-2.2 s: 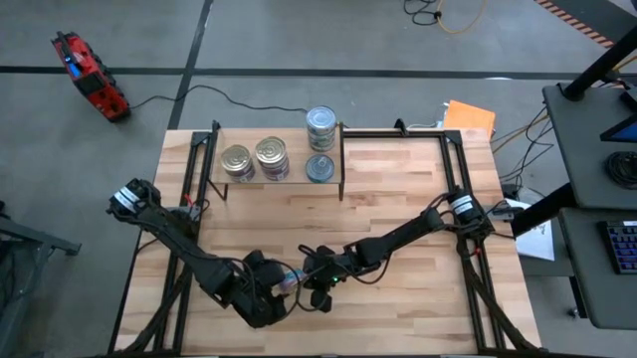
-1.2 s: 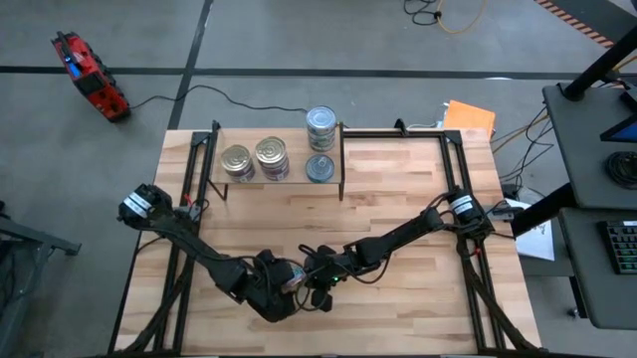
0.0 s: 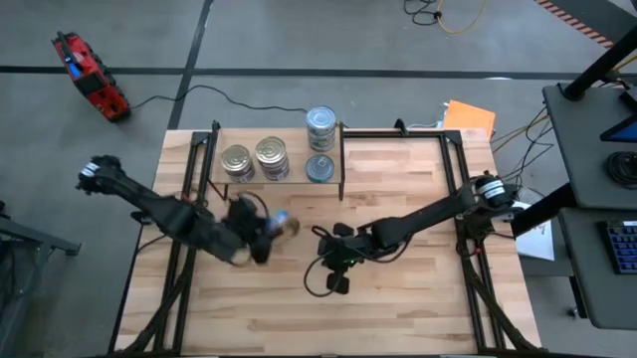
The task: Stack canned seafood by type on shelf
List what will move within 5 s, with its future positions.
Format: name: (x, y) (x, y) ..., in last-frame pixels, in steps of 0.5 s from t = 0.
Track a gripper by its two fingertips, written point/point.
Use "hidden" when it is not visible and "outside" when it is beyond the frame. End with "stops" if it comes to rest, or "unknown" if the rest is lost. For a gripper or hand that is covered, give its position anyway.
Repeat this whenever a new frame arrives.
pink-labeled seafood can: (285, 225) (252, 171) (229, 149) (225, 153) (227, 150) (216, 140) (222, 141) (229, 144) stops
robot's left gripper: (278, 226)/(284, 235) (244, 166)/(249, 165) (221, 152)/(226, 147) (215, 155)/(221, 150) (218, 153)/(225, 148) (204, 137)/(209, 131) (215, 136)/(221, 131) (218, 144)/(225, 139) (223, 148)/(231, 144) stops
robot's right gripper: (322, 266)/(322, 266) (327, 245)/(327, 245) stops

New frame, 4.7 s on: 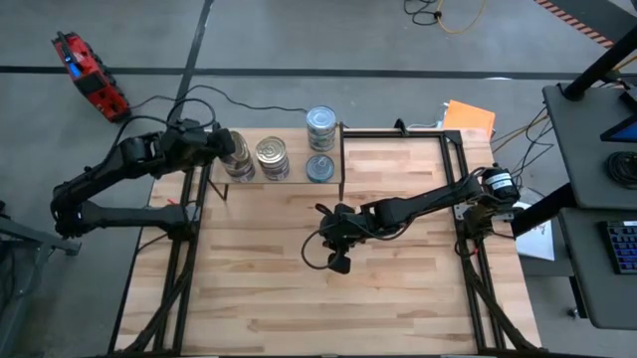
robot's left gripper: (224, 149)/(233, 145) (224, 150)/(236, 145) (226, 153)/(237, 148) (228, 158)/(240, 153) (230, 161)/(241, 156) (231, 164)/(242, 159) (233, 168)/(244, 164) (234, 170)/(246, 167) (235, 166)/(243, 164) (257, 168)/(262, 179) (285, 167)/(289, 185)
robot's right gripper: (324, 245)/(324, 245) (324, 245)/(324, 245) (324, 245)/(324, 245) (324, 243)/(324, 243) (323, 241)/(324, 241) (323, 241)/(323, 241) (323, 240)/(323, 240) (323, 240)/(323, 240) (324, 240)/(324, 240) (323, 213)/(323, 213) (340, 213)/(340, 213)

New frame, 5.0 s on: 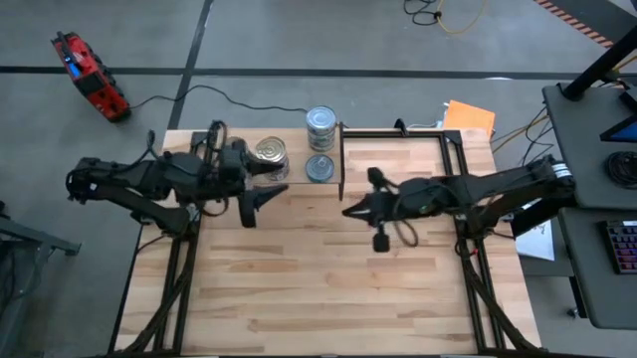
robot's left gripper: (285, 167)/(289, 185) (244, 158)/(245, 176) (210, 164)/(206, 179) (234, 185)/(231, 199) (246, 197)/(244, 212) (253, 206)/(253, 220) stops
robot's right gripper: (340, 213)/(340, 213) (379, 207)/(379, 206) (404, 203)/(404, 203) (411, 202)/(411, 202) (401, 207)/(401, 207) stops

